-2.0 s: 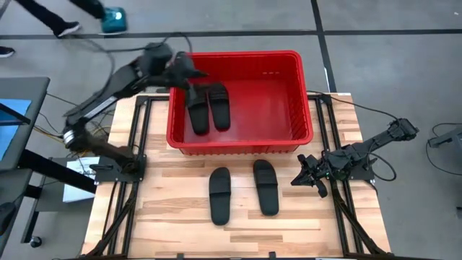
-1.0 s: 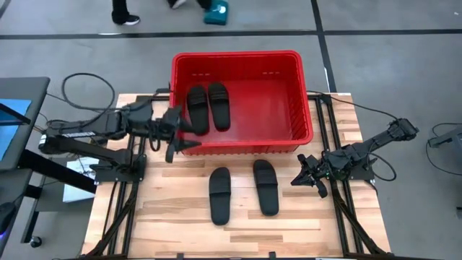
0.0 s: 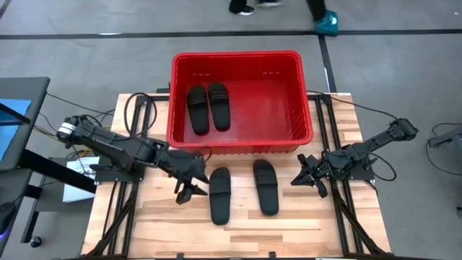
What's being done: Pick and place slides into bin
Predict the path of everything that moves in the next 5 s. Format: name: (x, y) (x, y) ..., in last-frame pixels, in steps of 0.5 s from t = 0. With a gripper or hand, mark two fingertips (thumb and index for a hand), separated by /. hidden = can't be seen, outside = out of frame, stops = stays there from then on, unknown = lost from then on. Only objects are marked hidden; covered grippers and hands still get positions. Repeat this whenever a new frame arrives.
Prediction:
black slide sandal: (220, 196) (220, 196) (220, 196) (220, 196) (220, 196) (220, 196) (220, 196) (225, 200) (229, 204) (234, 187) (239, 148)
robot's left gripper: (210, 184)/(207, 195) (203, 204)/(198, 215) (211, 215)/(206, 225) (221, 204)/(219, 215) (220, 193)/(220, 203) (221, 188)/(221, 197) (220, 184)/(220, 193) (219, 188)/(219, 190) (225, 192)/(225, 192) (236, 179)/(236, 179) (236, 132)/(236, 132)

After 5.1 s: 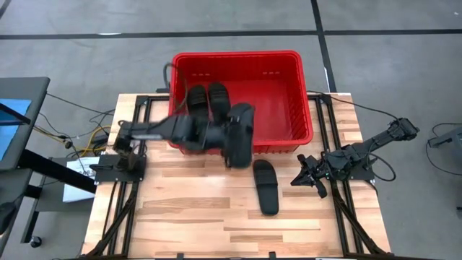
black slide sandal: (240, 136) (242, 91) (242, 89) (244, 93) (245, 98) (246, 101) (246, 104) stops
hand on the left: outside outside (222, 258)/(226, 245) (224, 257)/(228, 243) (226, 257)/(230, 241) (227, 256)/(232, 239) (227, 255)/(232, 237) (227, 254)/(231, 234) (227, 256)/(231, 235) (230, 258)/(235, 238) outside
robot's left gripper: (238, 121)/(238, 121) (241, 79)/(241, 79) (243, 80)/(243, 80) (248, 90)/(248, 90) (246, 94)/(246, 94) (246, 96)/(246, 96) (246, 95)/(247, 96) (246, 91)/(247, 97) (245, 90)/(246, 98) (248, 90)/(249, 98) (243, 93)/(245, 100)

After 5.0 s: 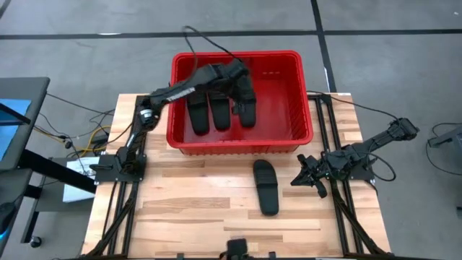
robot's left gripper: (244, 93)/(246, 101) (235, 88)/(237, 96) (219, 95)/(220, 107) (184, 127)/(183, 138) (180, 159)/(177, 169) (182, 162)/(178, 172) (182, 157)/(179, 167) (182, 157)/(179, 167) (182, 158)/(179, 168) (182, 161)/(178, 171) (181, 165)/(177, 175)
robot's right gripper: (291, 184)/(291, 184) (291, 184)/(291, 184) (291, 184)/(291, 184) (291, 184)/(291, 184) (291, 184)/(291, 184) (291, 184)/(291, 184) (290, 181)/(290, 181) (291, 175)/(291, 175) (298, 171)/(298, 171) (295, 164)/(295, 164) (296, 180)/(296, 180)

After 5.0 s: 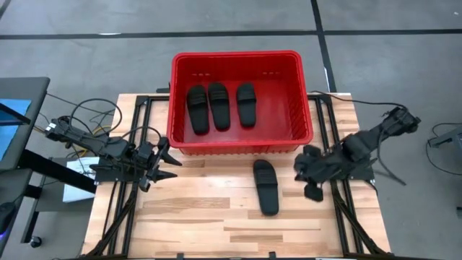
black slide sandal: (266, 187) (266, 187) (266, 187) (267, 187) (268, 187) (275, 199) (274, 217) (261, 204) (258, 156) (260, 115) (262, 74)
robot's left gripper: (181, 165)/(177, 175) (180, 169)/(175, 178) (179, 171)/(173, 180) (179, 172)/(173, 182) (179, 173)/(173, 182) (180, 173)/(174, 183) (180, 174)/(175, 183) (181, 173)/(176, 182) (181, 172)/(177, 181) (181, 172)/(177, 181) (184, 161)/(181, 170)
robot's right gripper: (296, 180)/(296, 180) (283, 207)/(283, 199) (277, 218)/(277, 206) (273, 216)/(272, 204) (272, 209)/(272, 207) (280, 224)/(280, 223) (290, 238)/(289, 238) (282, 233)/(282, 232) (278, 176)/(278, 176) (272, 110)/(272, 110) (265, 93)/(265, 93)

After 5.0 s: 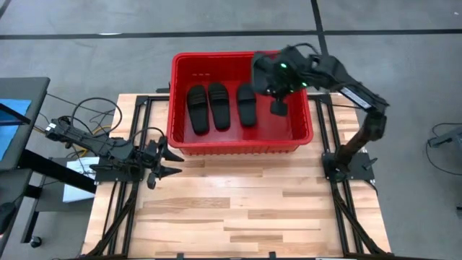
black slide sandal: (262, 74) (261, 85) (262, 87) (263, 88) (265, 98) (266, 104) stops
robot's left gripper: (184, 161)/(181, 170) (183, 155)/(182, 164) (182, 154)/(181, 163) (182, 155)/(181, 164) (182, 158)/(180, 166) (182, 158)/(180, 166) (182, 158)/(180, 166) (182, 158)/(180, 166) (182, 158)/(180, 166) (179, 156)/(176, 165) (142, 144)/(137, 157)
robot's right gripper: (265, 93)/(265, 93) (266, 107)/(266, 107) (267, 105)/(267, 105) (268, 105)/(268, 105) (272, 118)/(272, 118) (269, 121)/(269, 120) (269, 123)/(269, 119) (274, 124)/(274, 116) (272, 110)/(273, 103) (264, 82)/(268, 75) (259, 56)/(265, 50)

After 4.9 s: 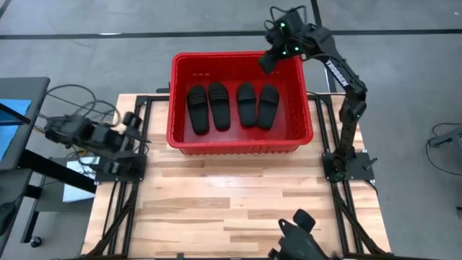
robot's left gripper: (152, 143)/(147, 156) (130, 142)/(125, 155) (143, 143)/(138, 155) (152, 144)/(148, 154) (170, 156)/(166, 166) (174, 161)/(171, 170) (174, 160)/(170, 169) (175, 161)/(171, 169) (178, 164)/(175, 172) stops
robot's right gripper: (261, 60)/(267, 54) (258, 42)/(263, 35) (258, 59)/(260, 49) (268, 70)/(267, 58) (272, 85)/(270, 72) (277, 114)/(274, 99) (282, 147)/(280, 132) (311, 173)/(304, 162) (317, 171)/(311, 161) (305, 180)/(300, 171) (300, 183)/(295, 175)

